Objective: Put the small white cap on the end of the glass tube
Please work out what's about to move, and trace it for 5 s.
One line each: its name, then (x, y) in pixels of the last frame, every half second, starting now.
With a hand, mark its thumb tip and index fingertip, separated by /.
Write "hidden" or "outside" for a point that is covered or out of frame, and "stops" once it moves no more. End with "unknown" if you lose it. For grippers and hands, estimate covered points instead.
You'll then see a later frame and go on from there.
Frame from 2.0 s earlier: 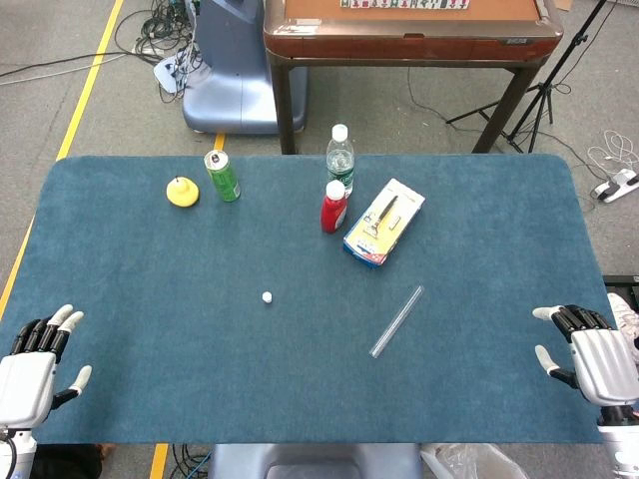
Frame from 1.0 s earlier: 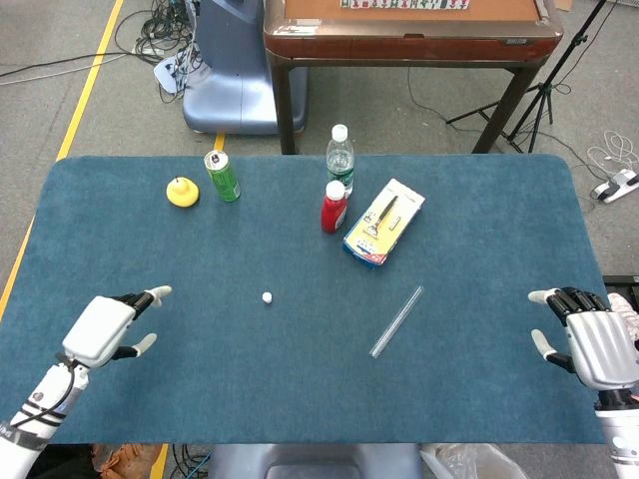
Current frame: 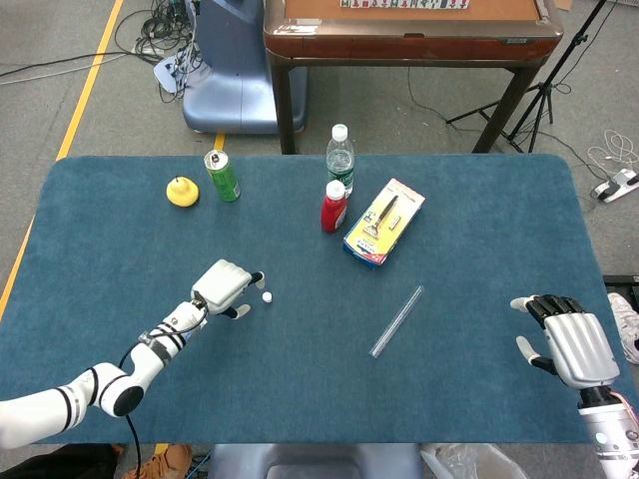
small white cap: (267, 297) (267, 297) (267, 297) (267, 297) (268, 297) (268, 297) (256, 299) (241, 305) (233, 305) stops
left robot hand: (248, 307)/(262, 285) (260, 305)/(271, 287) (266, 304)/(273, 290) (266, 302)/(270, 291) (267, 302)/(270, 291) (266, 303)/(269, 292) (254, 305)/(257, 293) (239, 311)/(242, 298) (231, 311)/(234, 298) stops
right robot hand: (519, 338)/(512, 304) (526, 340)/(519, 306) (529, 341)/(523, 307) (530, 342)/(524, 307) (531, 342)/(525, 308) (525, 342)/(518, 308) (483, 337)/(472, 308) (425, 337)/(412, 317) (403, 334)/(389, 319) (401, 334)/(387, 320) (397, 333)/(386, 321)

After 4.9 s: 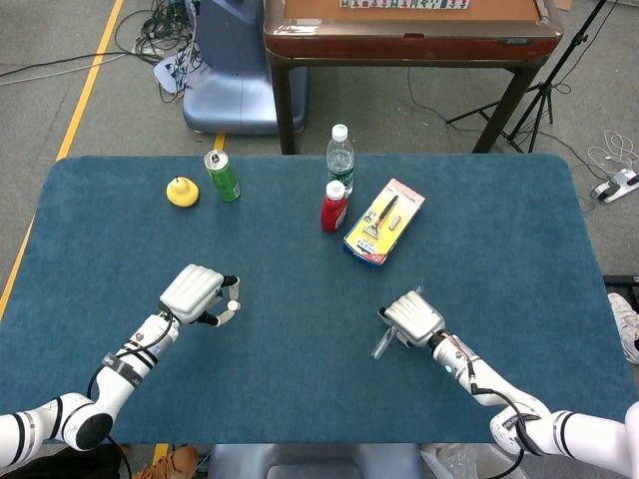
small white cap: (233, 305) (232, 302) (228, 282) (238, 262) (261, 269) (279, 277) (288, 280) (290, 281) (290, 282) (291, 282) (288, 277)
clear glass tube: (397, 321) (398, 321) (385, 307) (358, 289) (343, 282) (336, 282) (331, 283) (329, 284) stops
left robot hand: (231, 311)/(234, 298) (230, 308)/(232, 295) (226, 289)/(227, 275) (234, 270)/(235, 254) (257, 278)/(259, 260) (275, 285)/(277, 268) (284, 288)/(286, 271) (286, 289)/(289, 272) (287, 290)/(290, 273) (287, 290)/(290, 273) (282, 288)/(289, 268)
right robot hand: (398, 333)/(386, 321) (393, 330)/(384, 319) (378, 317)/(374, 305) (343, 299)/(342, 286) (323, 288)/(323, 275) (315, 287)/(316, 274) (310, 288)/(311, 275) (309, 289)/(310, 276) stops

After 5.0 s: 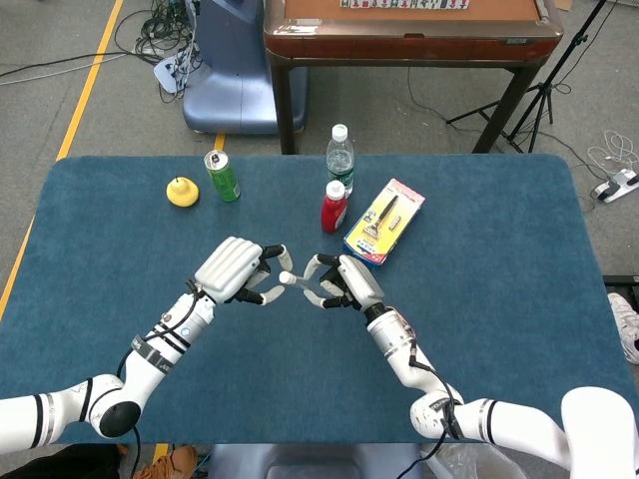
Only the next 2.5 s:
small white cap: (288, 277) (305, 295) (307, 305) (301, 311) (297, 312) (296, 308)
clear glass tube: (326, 286) (340, 285) (342, 300) (336, 303) (332, 302) (332, 298)
left robot hand: (282, 288)/(289, 268) (256, 285)/(270, 224) (240, 288)/(252, 228) (240, 292)/(252, 232) (231, 292)/(243, 233) (219, 289)/(229, 231)
right robot hand: (306, 291)/(307, 277) (332, 294)/(332, 280) (338, 307)/(337, 295) (335, 312)/(331, 295) (338, 310)/(331, 285) (345, 303)/(335, 268)

